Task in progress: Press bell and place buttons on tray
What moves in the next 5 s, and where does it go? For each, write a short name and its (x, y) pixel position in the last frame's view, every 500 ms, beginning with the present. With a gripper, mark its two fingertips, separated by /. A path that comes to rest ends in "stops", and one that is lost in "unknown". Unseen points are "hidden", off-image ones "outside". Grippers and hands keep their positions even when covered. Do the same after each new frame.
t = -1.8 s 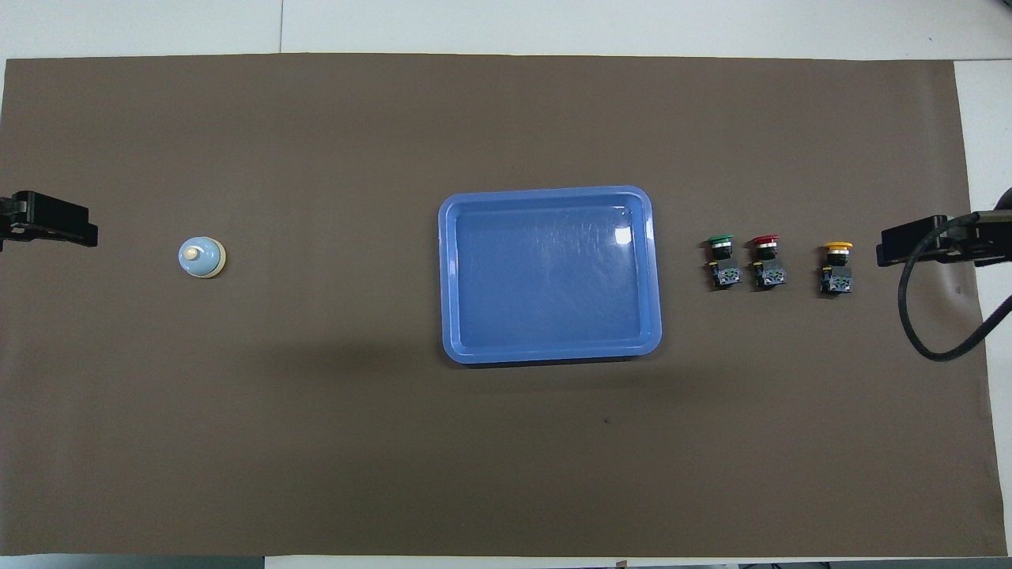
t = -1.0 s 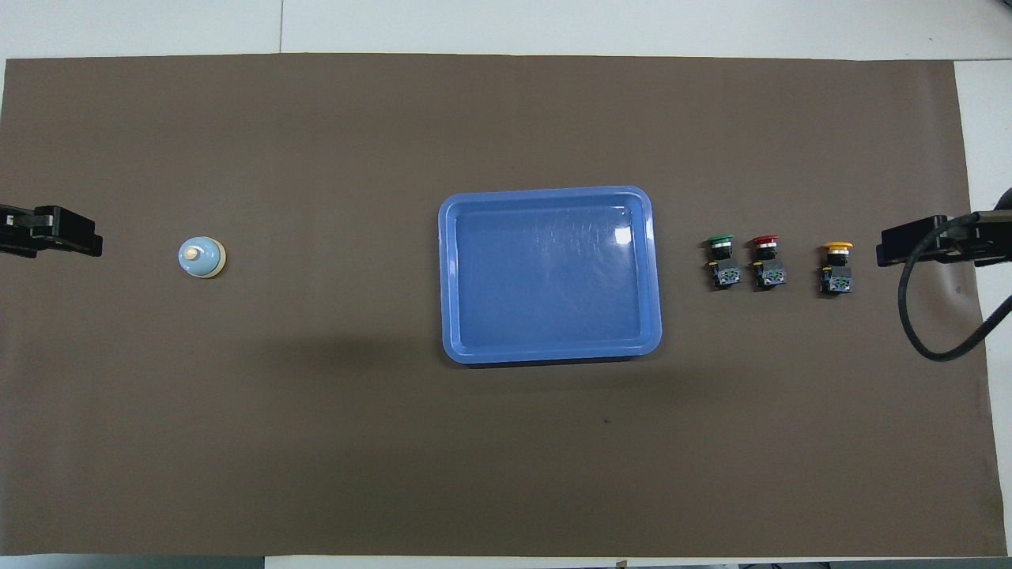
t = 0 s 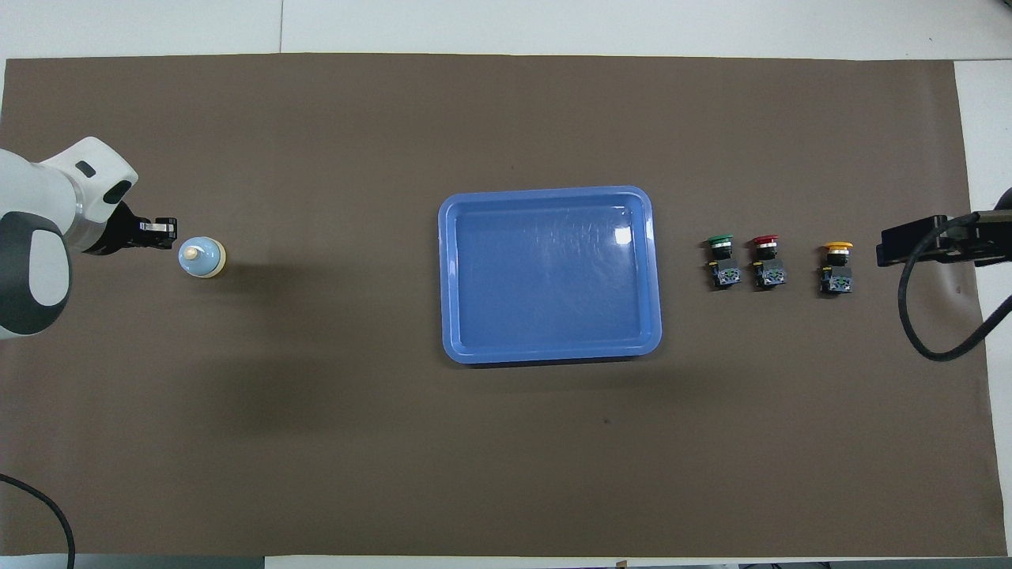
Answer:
robot's left gripper: (157, 240)/(156, 240) (168, 244)/(168, 244) (178, 251)/(178, 251) (104, 213)/(71, 216) (53, 254)/outside (32, 276)/outside (55, 269)/outside (103, 266)/(14, 271) (108, 272)/(20, 277) (97, 272)/(7, 278) (95, 273)/(5, 279)
robot's right gripper: (978, 254)/(885, 255) (978, 254)/(885, 255) (978, 254)/(885, 255) (978, 254)/(885, 255) (978, 254)/(885, 255) (978, 254)/(885, 255) (978, 254)/(885, 255) (978, 254)/(885, 255) (971, 264)/(879, 265) (968, 248)/(878, 249) (925, 239)/(853, 236)

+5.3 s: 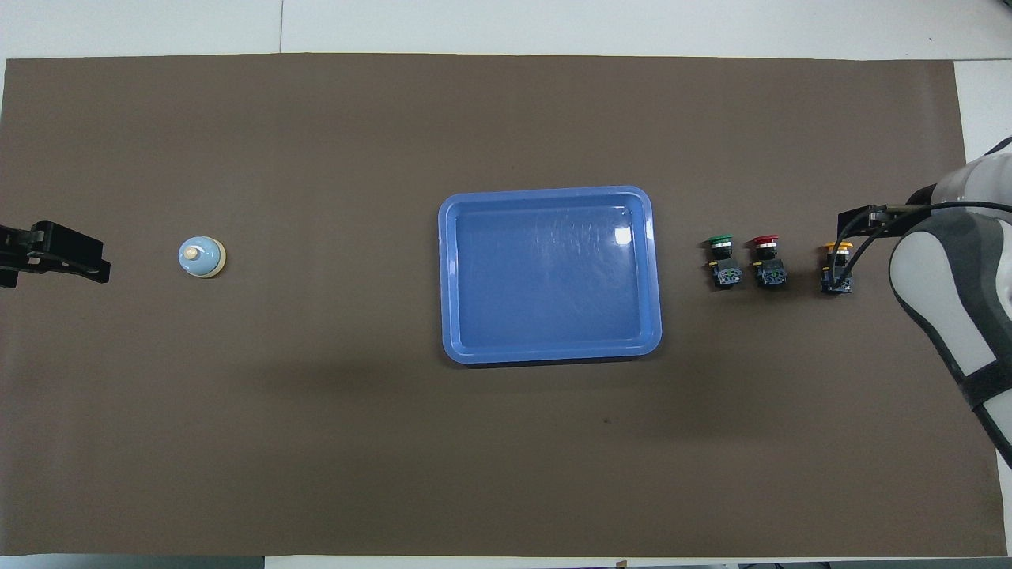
yellow push button: (837, 269) (837, 269) (837, 269) (836, 261) (800, 225) (678, 226) (606, 249) (607, 257) stops
robot's right gripper: (905, 236)/(842, 232) (878, 274)/(820, 270) (874, 290)/(817, 286) (854, 292)/(828, 290) (828, 245)/(801, 242) (656, 260)/(630, 255) (624, 280)/(598, 275) (692, 262)/(633, 252) (835, 248)/(775, 247) (816, 258)/(760, 264) (806, 263)/(751, 270)

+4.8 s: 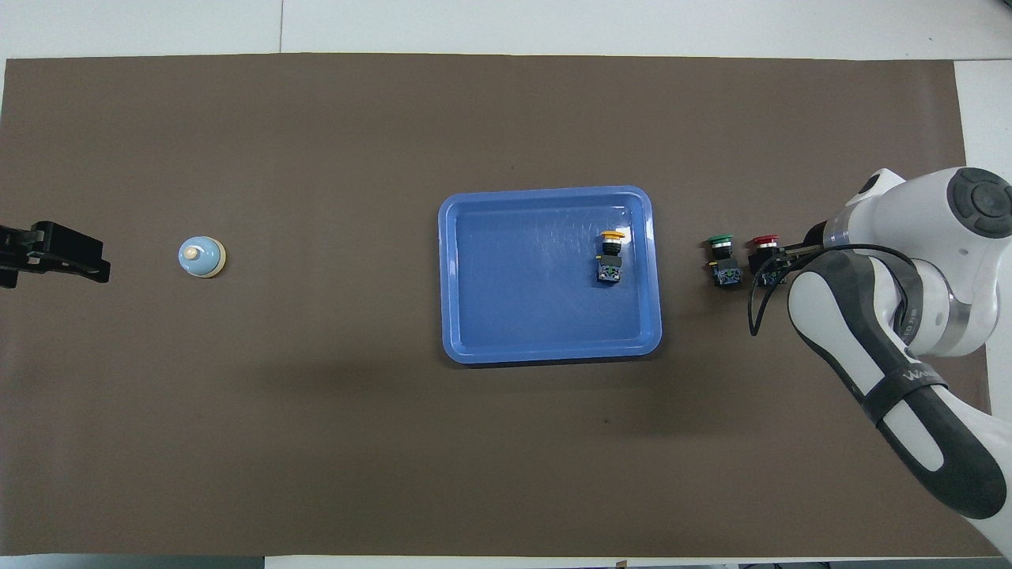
red push button: (769, 262) (769, 262) (767, 257) (757, 233) hidden hidden (560, 253) stops
robot's right gripper: (811, 260)/(756, 267) (800, 267)/(747, 274) (785, 271)/(754, 275) (766, 244)/(740, 246) (593, 272)/(566, 271) (572, 260)/(548, 258) (622, 253)/(563, 247) (747, 249)/(687, 248) (765, 260)/(709, 263) (756, 271)/(704, 274) (738, 270)/(715, 272)

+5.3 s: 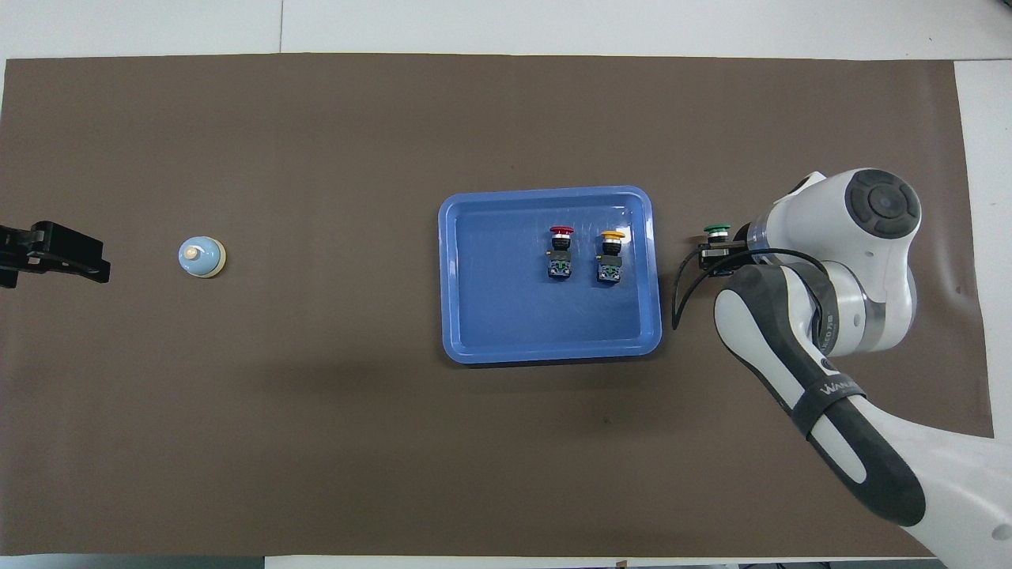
green push button: (719, 251) (631, 239) hidden (514, 267) stops
robot's right gripper: (730, 262)/(706, 263) (600, 261)/(573, 259) (527, 277)/(503, 275) (548, 269)/(495, 264) (702, 211)/(629, 210) (868, 225)/(785, 226) (948, 236)/(864, 235) (953, 243)/(868, 242) stops

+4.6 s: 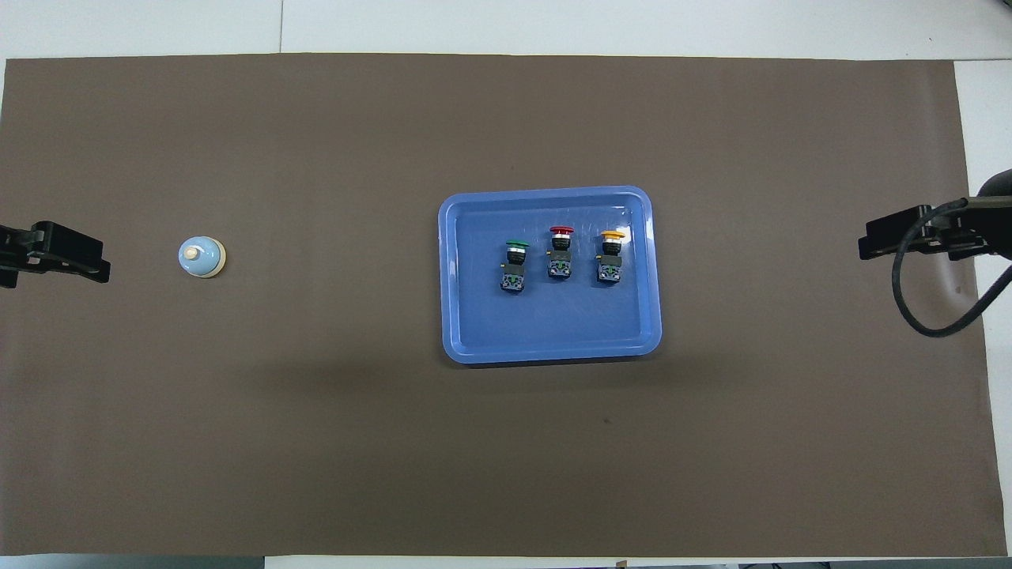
robot's left gripper: (95, 273)/(5, 279) (95, 273)/(5, 279) (95, 273)/(5, 279) (102, 253)/(58, 258) (138, 246)/(137, 246) (171, 244)/(171, 244) (175, 247)/(174, 247) (179, 249)/(179, 249) (161, 236)/(116, 242) (120, 261)/(41, 271) (100, 274)/(13, 283)

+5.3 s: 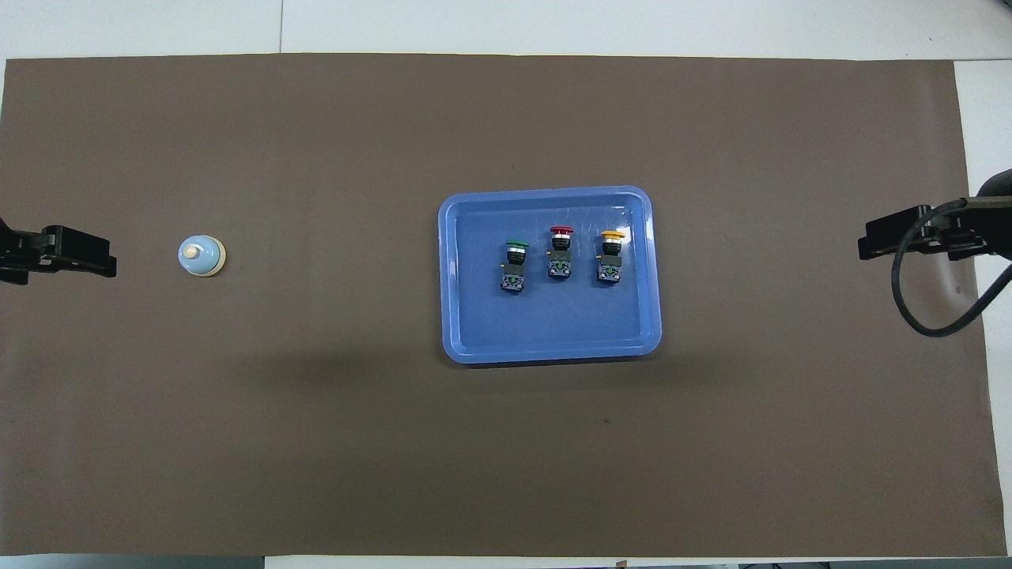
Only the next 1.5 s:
robot's left gripper: (102, 267)/(16, 275) (114, 250)/(29, 256) (112, 237)/(24, 242) (112, 237)/(25, 242)

